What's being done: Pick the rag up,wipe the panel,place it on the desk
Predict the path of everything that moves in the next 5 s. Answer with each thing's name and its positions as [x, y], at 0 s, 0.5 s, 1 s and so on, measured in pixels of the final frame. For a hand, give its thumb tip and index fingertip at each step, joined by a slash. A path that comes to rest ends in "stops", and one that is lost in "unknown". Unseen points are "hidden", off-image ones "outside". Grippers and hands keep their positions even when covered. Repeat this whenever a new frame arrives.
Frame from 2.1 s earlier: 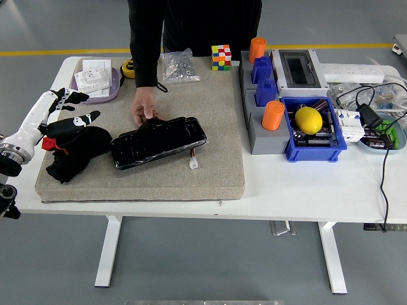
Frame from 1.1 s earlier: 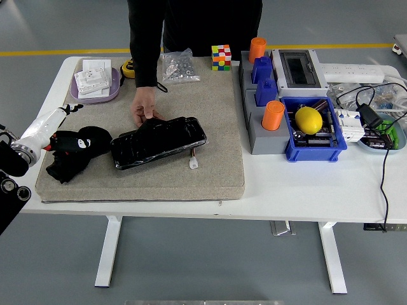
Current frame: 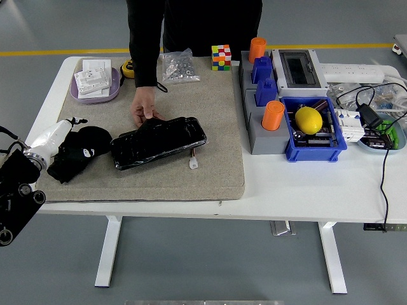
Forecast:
black rag with red trim: [76, 152] [76, 151] [74, 151] [72, 150] [75, 141] [89, 142] [107, 148] [122, 148] [137, 146] [157, 143] [171, 142]
left hand (white and black robot hand): [95, 152]/[87, 121] [93, 152]/[84, 128] [91, 151]/[80, 130] [90, 150]/[78, 128] [93, 139]/[83, 118] [107, 140]/[97, 118] [125, 147]/[117, 124] [140, 148]/[134, 124] [155, 147]/[150, 123] [174, 145]/[170, 121] [188, 144]/[185, 120]

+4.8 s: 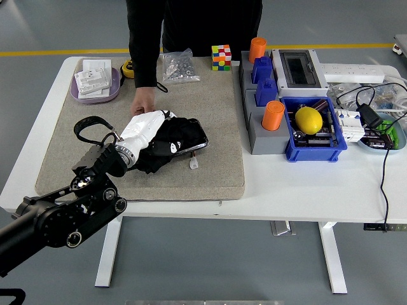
black rag with red trim: [166, 142] [178, 142] [176, 142] [167, 142] [150, 143] [129, 145] [118, 146] [120, 149] [139, 149] [161, 148] [176, 147]
left hand (white and black robot hand): [182, 144]/[179, 120] [197, 145]/[194, 121] [195, 144]/[193, 121] [185, 144]/[182, 120] [167, 146]/[165, 122] [147, 147]/[145, 123] [136, 148]/[133, 124] [138, 151]/[136, 126] [157, 152]/[156, 127] [177, 151]/[177, 126] [192, 149]/[191, 124]

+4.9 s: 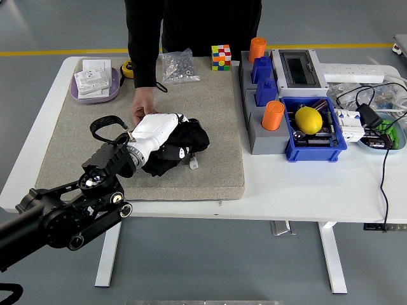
black rag with red trim: [174, 147] [181, 146] [184, 146] [177, 146] [162, 145] [144, 144] [125, 144] [117, 144] [128, 143] [145, 142] [163, 142]
left hand (white and black robot hand): [190, 149]/[189, 125] [198, 148]/[197, 124] [202, 149]/[200, 125] [194, 149]/[192, 124] [178, 147]/[176, 123] [161, 145]/[157, 122] [141, 145]/[137, 121] [133, 145]/[129, 121] [145, 144]/[140, 121] [161, 144]/[158, 120] [179, 144]/[177, 120]

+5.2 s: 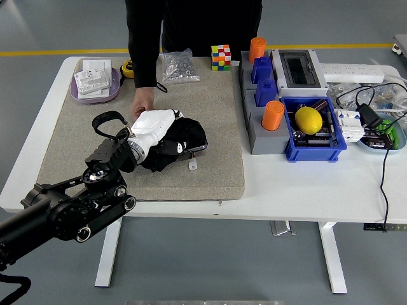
black rag with red trim: [170, 142] [182, 144] [176, 142] [165, 142] [146, 142] [125, 145] [107, 151] [92, 152] [76, 150] [67, 150] [71, 155]
left hand (white and black robot hand): [188, 144]/[185, 120] [200, 147]/[198, 122] [194, 145]/[192, 121] [182, 144]/[181, 120] [163, 144]/[161, 120] [142, 147]/[140, 122] [125, 152]/[120, 128] [110, 152]/[104, 128] [94, 150]/[86, 126] [85, 147]/[73, 126] [89, 152]/[76, 133]

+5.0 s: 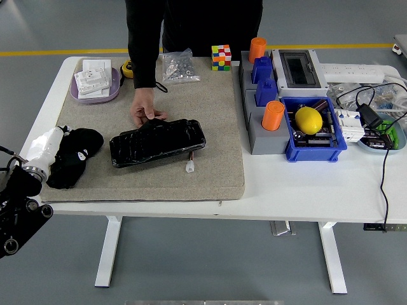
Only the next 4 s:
left hand (white and black robot hand): [89, 152]/[76, 133] [89, 156]/[73, 136] [88, 153]/[72, 130] [96, 126]/[74, 105] [97, 107]/[77, 91] [85, 89]/[74, 79] [81, 86]/[77, 81] [72, 81]/[68, 77] [67, 84]/[62, 79]

